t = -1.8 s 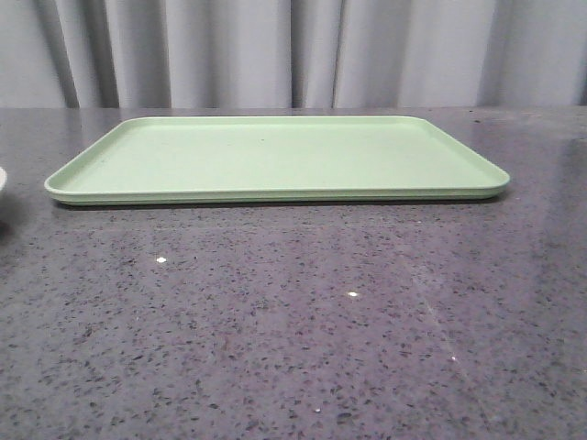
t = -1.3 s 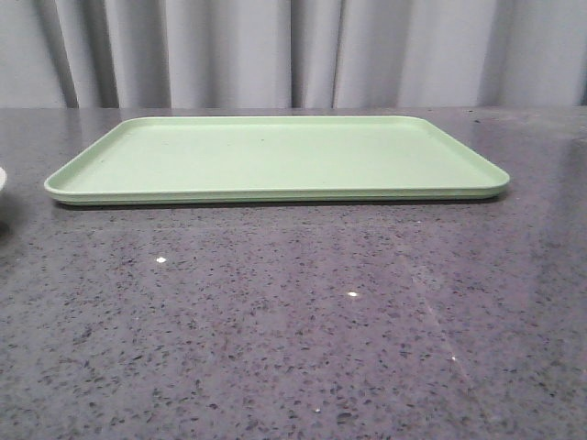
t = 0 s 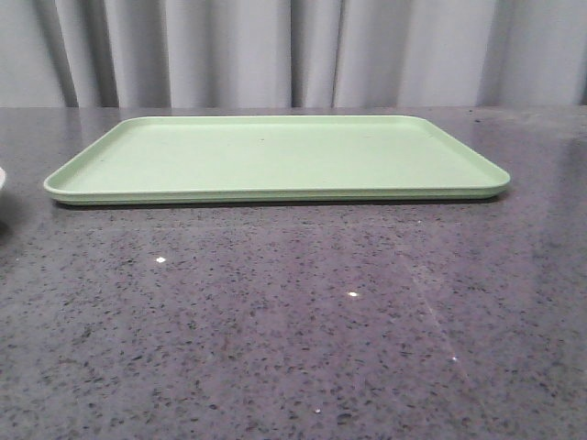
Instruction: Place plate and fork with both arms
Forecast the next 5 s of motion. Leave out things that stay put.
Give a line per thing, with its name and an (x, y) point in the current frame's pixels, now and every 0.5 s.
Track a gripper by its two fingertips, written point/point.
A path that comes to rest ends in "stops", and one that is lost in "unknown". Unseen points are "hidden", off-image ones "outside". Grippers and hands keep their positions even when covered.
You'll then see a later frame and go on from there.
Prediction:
pale pink plate: (3, 180) (3, 180) (3, 180) (3, 180) (3, 180) (3, 180) (3, 180) (3, 178) (6, 176) (7, 134) (43, 80)

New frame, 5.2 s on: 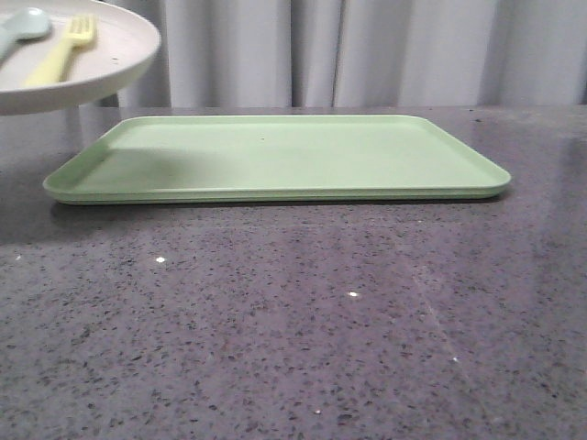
pale pink plate: (66, 56) (195, 73) (244, 107) (247, 133) (247, 143) stops
yellow fork: (60, 53) (238, 72) (279, 106) (280, 133) (280, 141) stops
light blue spoon: (16, 35) (188, 71) (233, 105) (236, 132) (237, 140) stops
robot's left gripper: outside (105, 73)/(107, 72) (176, 117)/(178, 116) (170, 136)/(172, 135) (163, 143)/(179, 136) (150, 119)/(179, 105) (23, 47)/(61, 34) outside stops
robot's right gripper: outside outside outside outside outside outside outside outside outside (331, 29)/(378, 36) (293, 118)/(337, 121)

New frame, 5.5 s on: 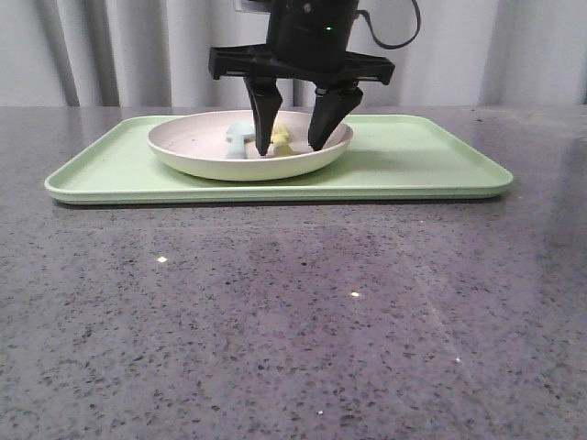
yellow fork: (281, 142) (283, 139) (287, 133) (309, 110) (356, 70) (395, 107) (387, 150) (378, 158) stops
robot's right gripper: (286, 165)/(329, 166) (292, 170)/(322, 171) (303, 170)/(311, 170) (306, 113)/(314, 114) (366, 88)/(374, 89) (418, 138)/(427, 138) (410, 152)/(428, 153) (404, 152)/(433, 153) (438, 106)/(470, 109) (533, 70)/(569, 76) outside

